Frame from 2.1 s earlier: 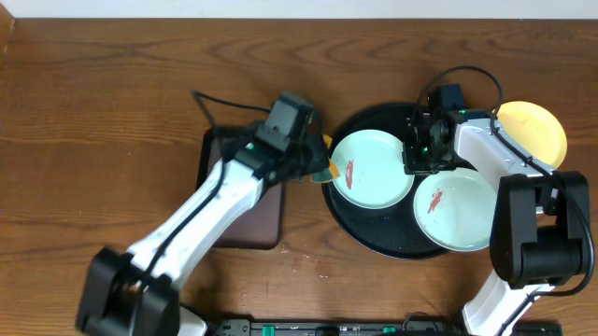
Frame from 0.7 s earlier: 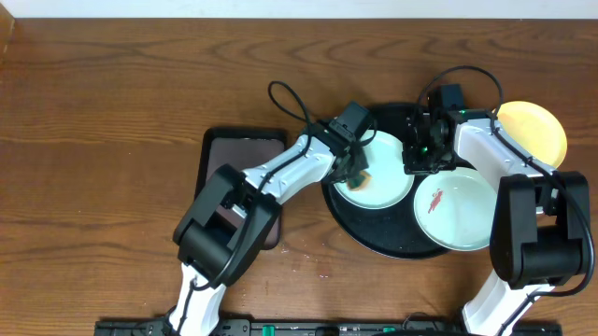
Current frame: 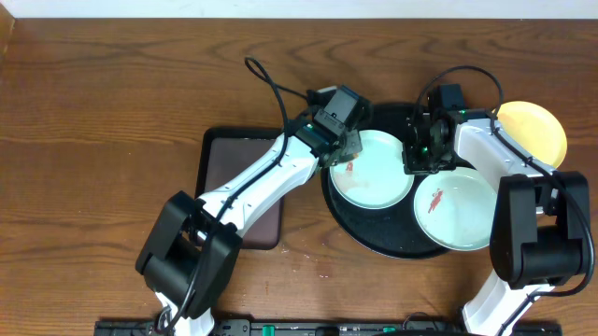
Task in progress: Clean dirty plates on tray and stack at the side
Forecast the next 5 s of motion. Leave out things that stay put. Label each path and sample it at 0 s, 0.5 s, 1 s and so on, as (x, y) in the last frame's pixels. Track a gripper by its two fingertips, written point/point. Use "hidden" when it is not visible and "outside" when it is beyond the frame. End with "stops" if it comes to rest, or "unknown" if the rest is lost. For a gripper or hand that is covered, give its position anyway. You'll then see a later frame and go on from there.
green and yellow sponge: (346, 147) (357, 156) (363, 161) (352, 152) (370, 150) (363, 153) (355, 156) (343, 148) (360, 174) (349, 177) hidden
robot's left gripper: (340, 137)/(342, 137) (370, 152)/(372, 151) (345, 160)/(346, 159) (336, 131)/(338, 130) (369, 147)/(371, 146) (360, 150)/(361, 149) (329, 156)/(331, 155) (322, 130)/(324, 130) (362, 174)/(364, 174) (327, 172)/(329, 172) (271, 123)/(273, 122)

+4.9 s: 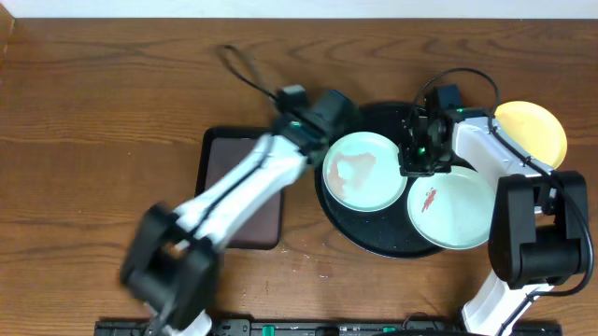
pale green plate: (365, 172) (367, 132) (392, 110) (406, 98) (403, 110) (439, 116) (482, 120) (510, 128) (519, 130) (515, 127) (513, 125)
yellow plate: (525, 138) (525, 138) (525, 138) (525, 138) (525, 138) (525, 138) (524, 137) (521, 136) (518, 133) (515, 130) (513, 128)
robot's left gripper: (288, 132)/(290, 132) (180, 160)/(182, 158) (184, 164)/(186, 163) (185, 164)/(187, 163) (186, 163)/(188, 162) (186, 163)/(188, 162) (186, 163)/(188, 162) (186, 161)/(188, 160) stops
robot's right gripper: (405, 170)/(405, 170) (417, 121)/(417, 121) (459, 99)/(459, 99) (441, 83)/(441, 83) (434, 92)/(434, 92) (471, 103)/(471, 103) (566, 152)/(566, 152) (560, 158)/(572, 174) (533, 116)/(559, 145) (507, 166)/(538, 194) (489, 208)/(512, 232)

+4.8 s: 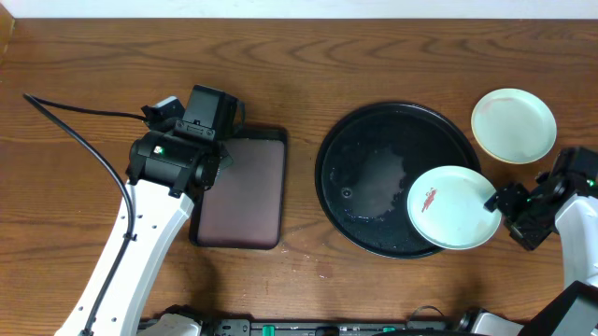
green and yellow sponge: hidden hidden hidden hidden hidden (229, 160) (232, 170) (238, 176) (233, 163) (231, 150) (286, 153)
pale green plate: (454, 207) (447, 204) (422, 192) (397, 180) (380, 177) (376, 180) stops
robot's left gripper: (189, 159)/(191, 158) (189, 159)/(192, 158) (190, 158)/(192, 157) (193, 157)/(195, 156) (202, 157)/(204, 156) (225, 150)/(227, 149) (231, 171)/(233, 170) (236, 175)/(238, 174) (222, 139)/(228, 137) (222, 143)/(224, 142) (295, 151)/(297, 151)
robot's right gripper: (488, 207)/(513, 232) (487, 222)/(504, 241) (486, 218)/(486, 218) (435, 174)/(435, 174) (418, 180)/(418, 180) stops

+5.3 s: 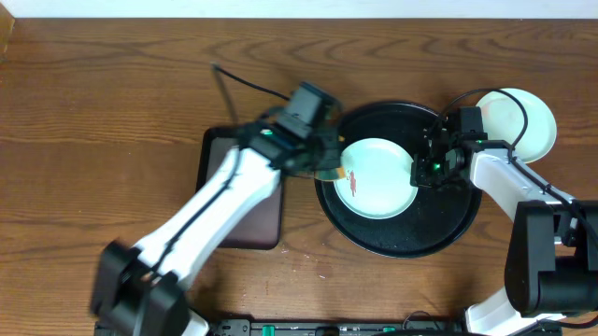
green and yellow sponge: (329, 157) (376, 188) (363, 175) (373, 172) (369, 171) hidden (374, 181) (361, 178) hidden (207, 164) (209, 165)
pale green plate: (376, 178) (376, 178) (376, 178) (376, 178) (376, 178) (376, 178) (376, 178) (376, 178) (384, 156) (406, 122) (420, 109)
robot's left gripper: (333, 153)/(334, 153) (376, 181)/(378, 181) (339, 170)/(341, 170) (370, 153)/(372, 153) (359, 162)/(361, 161) (337, 147)/(338, 146) (367, 164)/(368, 164) (341, 182)/(342, 182) (259, 142)/(261, 141) (185, 156)/(187, 155) (206, 166)/(208, 166)
robot's right gripper: (415, 178)/(415, 178) (416, 178)/(416, 178) (416, 179)/(416, 179) (416, 178)/(416, 178) (416, 179)/(416, 179) (416, 179)/(416, 179) (416, 179)/(416, 179) (416, 179)/(416, 179) (424, 170)/(424, 170) (461, 115)/(461, 115) (472, 83)/(472, 83)

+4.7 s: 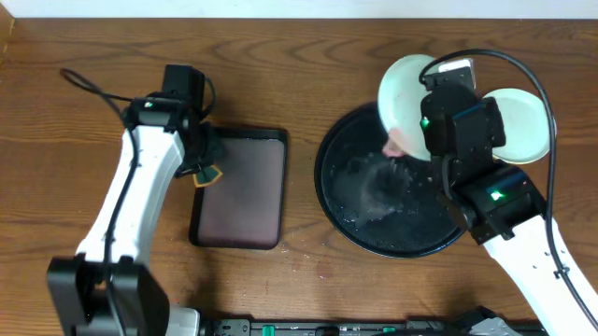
green and yellow sponge: (207, 164) (210, 166) (213, 167) (216, 167) (219, 164) (220, 161) (224, 169) (230, 192) stops
pale green plate: (418, 107) (422, 109) (426, 111) (450, 116) (555, 132) (528, 127) (513, 124) stops
robot's left gripper: (198, 162)/(200, 162) (207, 166)/(208, 166) (208, 166)/(209, 166) (208, 165)/(210, 165) (213, 162)/(214, 162) (213, 160)/(215, 159) (224, 176)/(226, 175) (217, 193)/(242, 182) (194, 157)/(225, 145) (182, 183)/(221, 168) (183, 183)/(222, 167)
robot's right gripper: (473, 95)/(473, 95) (471, 83)/(471, 83) (473, 90)/(473, 90) (493, 106)/(493, 106) (596, 159)/(596, 159) (544, 135)/(555, 152) (457, 105)/(478, 115) (388, 128)/(414, 127) (404, 143)/(438, 137) (417, 213)/(469, 197) (419, 217)/(472, 202)

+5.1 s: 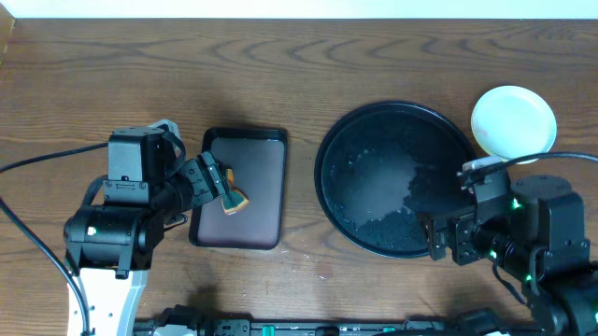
robot's left gripper: (183, 183)/(222, 168) (183, 183)/(222, 167) (183, 183)/(222, 167) (183, 183)/(222, 167) (182, 185)/(222, 171) (185, 210)/(225, 209) (183, 184)/(223, 187) (179, 191)/(219, 193) (170, 192)/(211, 191) stops
robot's right gripper: (419, 214)/(472, 197) (435, 206)/(487, 198) (433, 194)/(485, 187) stops

